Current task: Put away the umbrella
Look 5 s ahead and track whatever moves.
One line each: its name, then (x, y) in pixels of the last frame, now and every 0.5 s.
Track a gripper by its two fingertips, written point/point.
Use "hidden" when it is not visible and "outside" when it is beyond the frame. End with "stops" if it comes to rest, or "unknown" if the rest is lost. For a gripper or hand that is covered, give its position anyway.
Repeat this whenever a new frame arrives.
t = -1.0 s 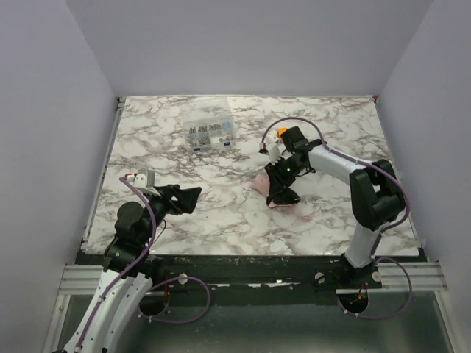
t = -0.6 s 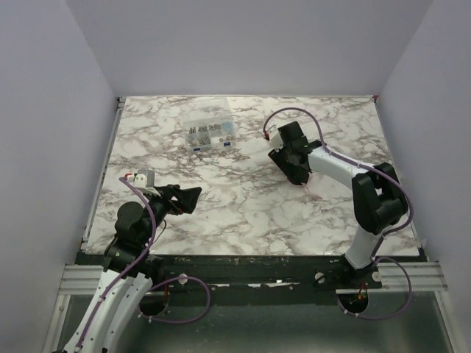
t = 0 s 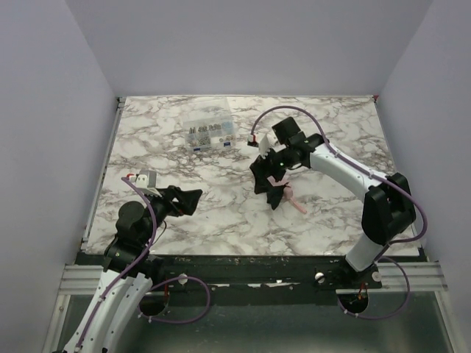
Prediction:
folded pink and black umbrella: (278, 187) (275, 183) (258, 179) stops
robot's left gripper: (181, 188)/(201, 190) (194, 193)/(210, 194) (198, 193)/(213, 194) (198, 191)/(214, 193) (202, 193)/(217, 195) (185, 150)/(204, 155) (176, 169)/(198, 177) (175, 176)/(196, 186) (178, 176)/(199, 186) (176, 180)/(198, 190) (175, 179)/(197, 189)
robot's right gripper: (255, 190)/(265, 175) (277, 183)/(290, 175) (259, 195)/(267, 189) (273, 179)/(284, 170) (273, 176)/(282, 171) (309, 130)/(331, 116) (314, 136)/(337, 129) (320, 137)/(344, 133) (321, 138)/(344, 134) (319, 141)/(340, 136) (320, 144)/(341, 139)

